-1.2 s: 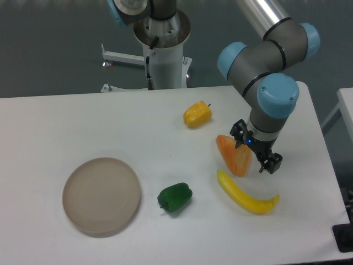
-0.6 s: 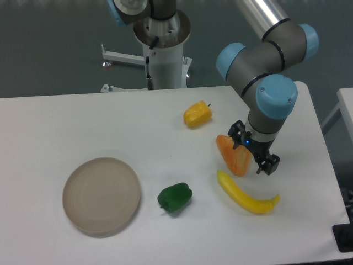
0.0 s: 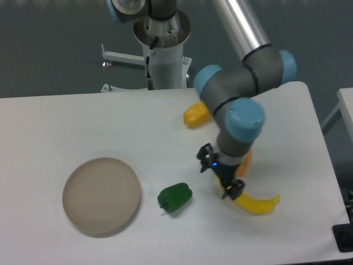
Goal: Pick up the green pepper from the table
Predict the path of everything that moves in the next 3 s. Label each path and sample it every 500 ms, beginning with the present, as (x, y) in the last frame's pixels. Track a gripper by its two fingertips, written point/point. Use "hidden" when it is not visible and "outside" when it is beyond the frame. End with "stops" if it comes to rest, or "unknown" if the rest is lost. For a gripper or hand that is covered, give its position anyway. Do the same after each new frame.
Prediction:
green bell pepper: (175, 197) (175, 197) (175, 197) (183, 197) (211, 186) (232, 173) (240, 167)
gripper: (225, 196)/(205, 172) (192, 204)/(174, 180) (185, 206)/(170, 187) (184, 197)/(184, 197) (219, 188)/(219, 188) (242, 167)/(242, 167) (246, 162)/(246, 162)

